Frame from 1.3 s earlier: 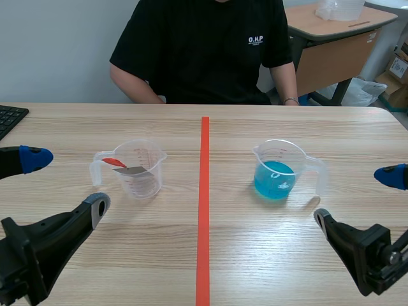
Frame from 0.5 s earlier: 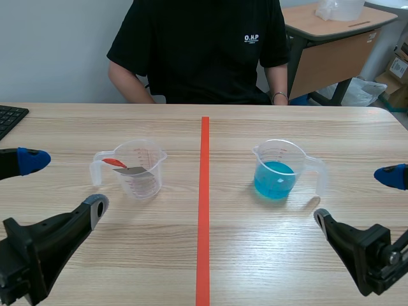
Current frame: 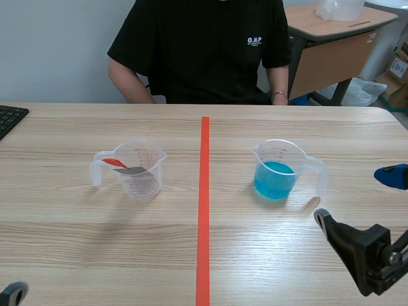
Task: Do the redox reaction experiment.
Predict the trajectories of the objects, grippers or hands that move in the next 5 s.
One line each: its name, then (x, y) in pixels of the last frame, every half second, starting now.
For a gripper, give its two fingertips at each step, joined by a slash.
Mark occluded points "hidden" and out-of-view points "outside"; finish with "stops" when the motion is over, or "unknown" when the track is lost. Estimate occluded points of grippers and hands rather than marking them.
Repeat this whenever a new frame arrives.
metal plate with red clip: (132, 173) (132, 173) (132, 173) (132, 173) (132, 173) (132, 173) (135, 170) (138, 159) (143, 128) (164, 77) (234, 77)
robot's left gripper: outside/(12, 283) outside outside outside outside outside outside outside outside outside outside
robot's right gripper: (321, 216)/(376, 179) (311, 206)/(362, 159) (230, 183)/(270, 124) (160, 201)/(187, 136) (120, 191)/(144, 130) (111, 173)/(133, 119) (117, 154)/(130, 124) (126, 133)/(127, 131) (132, 93)/(132, 92) (149, 6)/(150, 5) outside

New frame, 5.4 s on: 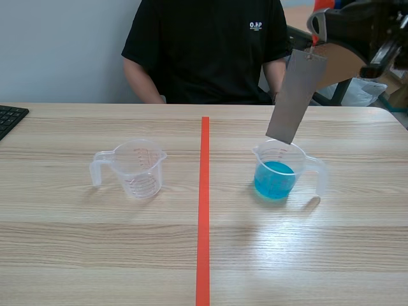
metal plate with red clip: (298, 89) (299, 91) (301, 94) stops
robot's left gripper: outside outside outside (25, 217)/(25, 217) (122, 150)/(122, 150) (194, 133)/(194, 133) (237, 113)/(237, 113) (258, 117)/(258, 117) (262, 126)/(262, 126) (265, 127)/(265, 127) (260, 128)/(260, 128)
robot's right gripper: (315, 23)/(316, 22) (327, 26)/(328, 25) (314, 39)/(315, 38) (313, 38)/(314, 36) stops

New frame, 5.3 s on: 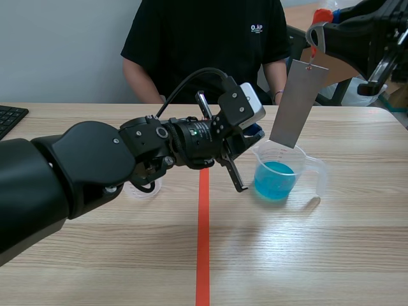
metal plate with red clip: (300, 95) (300, 95) (300, 95) (300, 95) (301, 98) (303, 102) (301, 113) (293, 129) (284, 145) (280, 152) (280, 152)
robot's left gripper: (258, 129)/(258, 129) (258, 129)/(258, 129) (235, 125)/(235, 125) (117, 127)/(117, 127) outside outside outside outside outside stops
robot's right gripper: (313, 35)/(314, 34) (313, 35)/(314, 34) (313, 35)/(314, 34) (313, 35)/(314, 34) (314, 42)/(315, 40) (314, 41)/(315, 40) (309, 62)/(310, 61) (302, 90)/(303, 89) (282, 111)/(283, 110) stops

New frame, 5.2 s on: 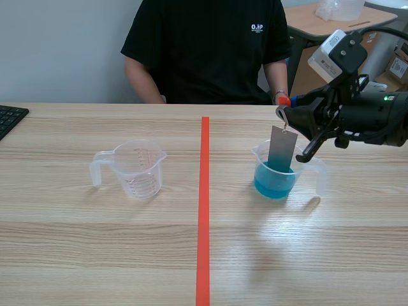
metal plate with red clip: (280, 152) (280, 152) (280, 152) (281, 147) (288, 123) (295, 96) (301, 82) stops
robot's left gripper: outside outside outside outside outside outside outside outside outside (62, 166)/(62, 166) (163, 130)/(163, 130)
robot's right gripper: (280, 112)/(281, 111) (280, 112)/(281, 111) (280, 112)/(280, 111) (283, 108)/(283, 107) (294, 78)/(295, 77) (306, 37)/(307, 36) (316, 8)/(317, 7) stops

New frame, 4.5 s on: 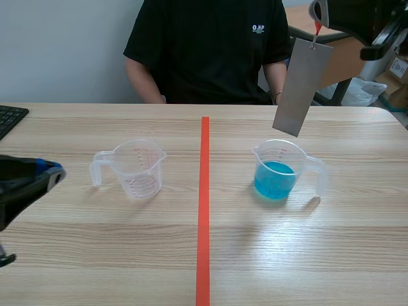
metal plate with red clip: (303, 80) (303, 80) (303, 80) (303, 80) (303, 80) (303, 80) (303, 80) (303, 80) (303, 82) (302, 87) (298, 98)
robot's left gripper: (62, 166)/(62, 166) (163, 130)/(163, 130) (203, 130)/(203, 130) (242, 127)/(242, 127) (253, 124)/(253, 124) (260, 123)/(260, 123) (260, 120)/(260, 120) (259, 120)/(259, 120) (185, 139)/(185, 139) (37, 212)/(37, 212) outside
robot's right gripper: (317, 9)/(318, 8) (317, 8)/(318, 7) (317, 8)/(318, 7) (317, 8)/(318, 7) (317, 8)/(318, 7) (317, 8)/(318, 7) (317, 8)/(318, 7) (317, 8)/(318, 7) (317, 9)/(318, 7) (315, 25)/(316, 24) (313, 34)/(314, 33)

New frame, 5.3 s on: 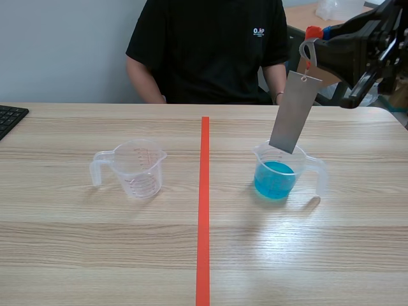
metal plate with red clip: (296, 105) (287, 129) (283, 155) (284, 155) (285, 155) (286, 154) (291, 143) (300, 118) (303, 97) (304, 87) (307, 84)
robot's right gripper: (306, 50)/(307, 49) (293, 83)/(293, 82) (283, 116)/(284, 115) (284, 116)/(285, 115) (284, 116)/(285, 115) (284, 116)/(285, 115) (298, 99)/(299, 98) (305, 69)/(306, 68) (313, 36)/(314, 35) (320, 12)/(321, 11) (321, 11)/(322, 10)

